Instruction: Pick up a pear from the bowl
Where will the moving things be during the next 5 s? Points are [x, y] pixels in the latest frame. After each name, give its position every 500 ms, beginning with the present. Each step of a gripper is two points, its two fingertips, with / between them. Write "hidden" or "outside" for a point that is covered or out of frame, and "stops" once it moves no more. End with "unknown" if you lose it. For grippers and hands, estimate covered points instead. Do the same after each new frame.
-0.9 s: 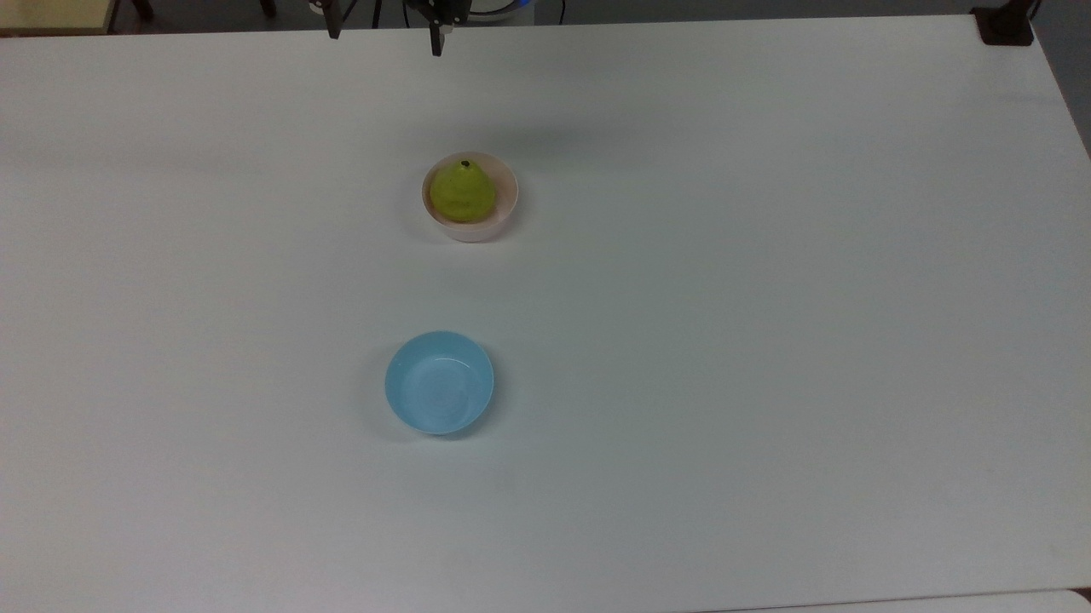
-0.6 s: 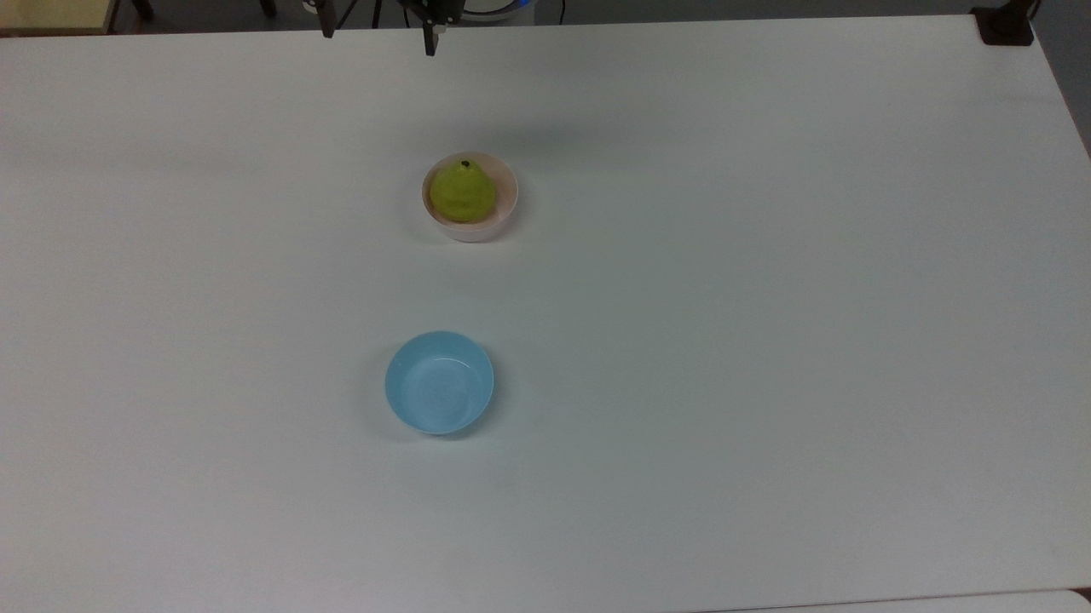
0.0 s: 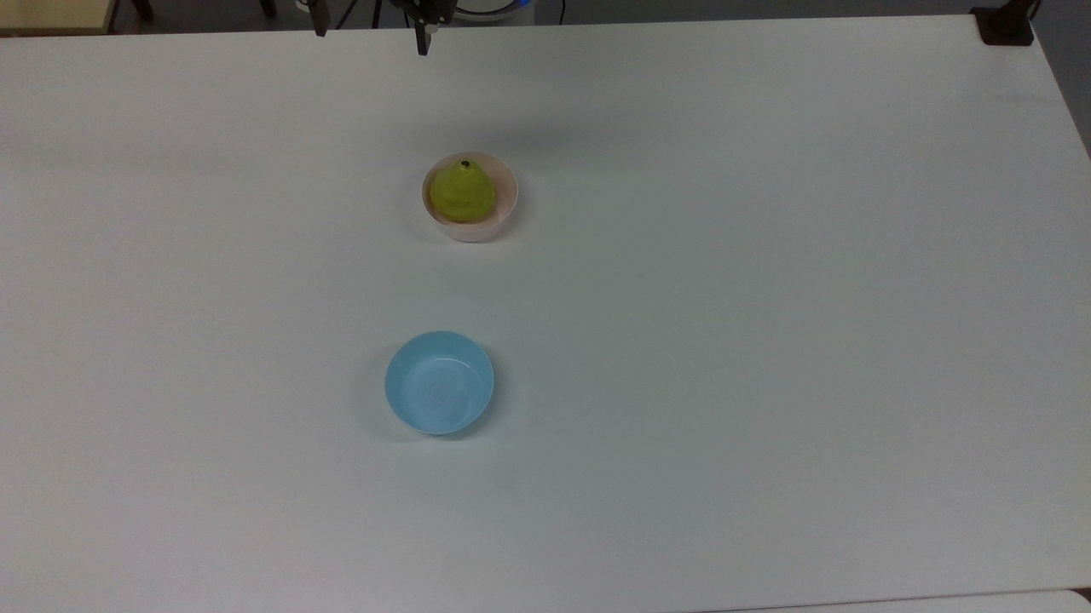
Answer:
green pear: [462, 191] [462, 191] [462, 191] [462, 191] [462, 191] [462, 191] [463, 191] [469, 171] [407, 155] [309, 166] [265, 203]
black robot gripper: [321, 36]/[423, 54] [324, 40]/[426, 56] [354, 82]/[448, 80] [386, 124]/[472, 109] [421, 165]/[500, 159] [430, 196]/[496, 187] [432, 196]/[495, 187] [441, 173]/[500, 166] [376, 153]/[439, 150] [275, 164]/[339, 163] [230, 195]/[294, 198]

